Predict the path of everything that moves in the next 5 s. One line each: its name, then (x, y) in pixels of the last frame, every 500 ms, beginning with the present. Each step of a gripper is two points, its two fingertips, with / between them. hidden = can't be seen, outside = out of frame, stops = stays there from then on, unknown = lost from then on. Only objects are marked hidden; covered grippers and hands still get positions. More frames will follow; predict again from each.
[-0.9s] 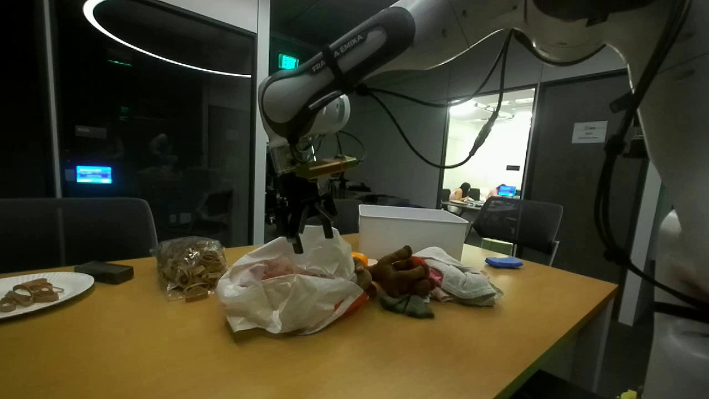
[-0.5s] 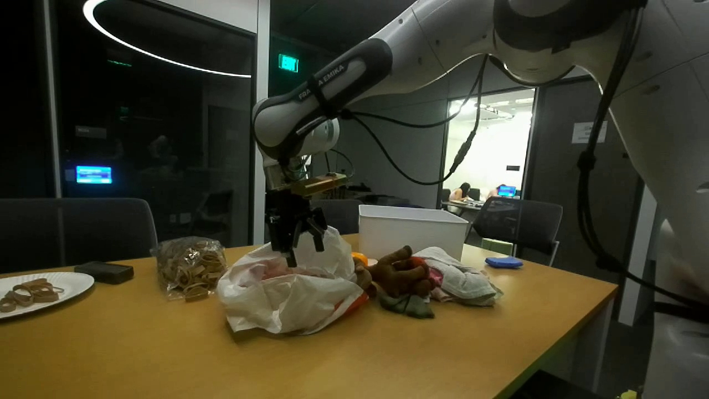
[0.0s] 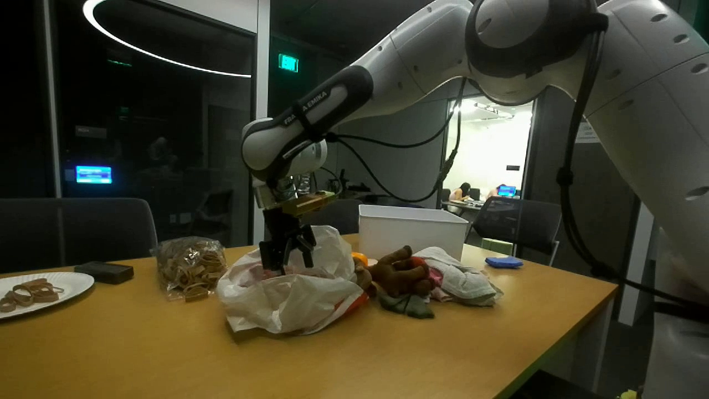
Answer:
small orange and yellow cylinder: hidden hidden hidden hidden (304, 235) (335, 220) (377, 236) hidden hidden hidden hidden
gripper: (310, 267)/(286, 283) (297, 280)/(274, 297) (289, 288)/(278, 297) (291, 275)/(279, 282) (321, 234)/(304, 239) (347, 219)/(330, 224) (389, 236)/(376, 242) (391, 235)/(364, 246) (352, 222)/(318, 231) (328, 222)/(288, 229) (321, 248)/(280, 251)

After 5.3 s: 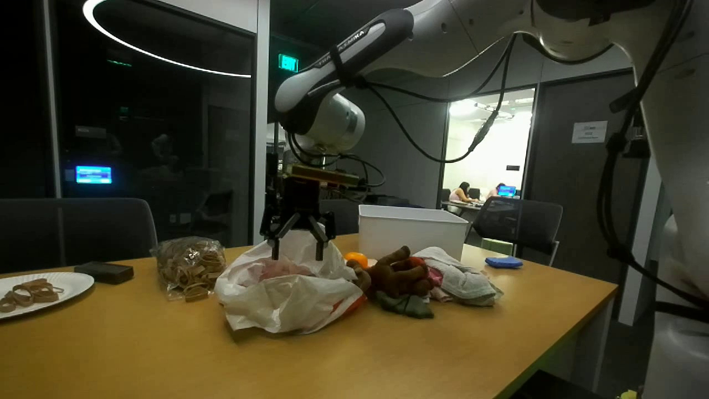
small round red toy: hidden hidden hidden hidden hidden hidden hidden (338, 241) (366, 242) hidden hidden
gripper: (319, 260)/(278, 260) (318, 267)/(278, 267) (310, 281)/(271, 282) (320, 301)/(280, 304) (321, 315)/(282, 321) (310, 311)/(288, 314) (306, 287)/(286, 288) (335, 250)/(316, 248) (381, 233)/(364, 229) (393, 229)/(360, 218) (384, 217)/(347, 206)

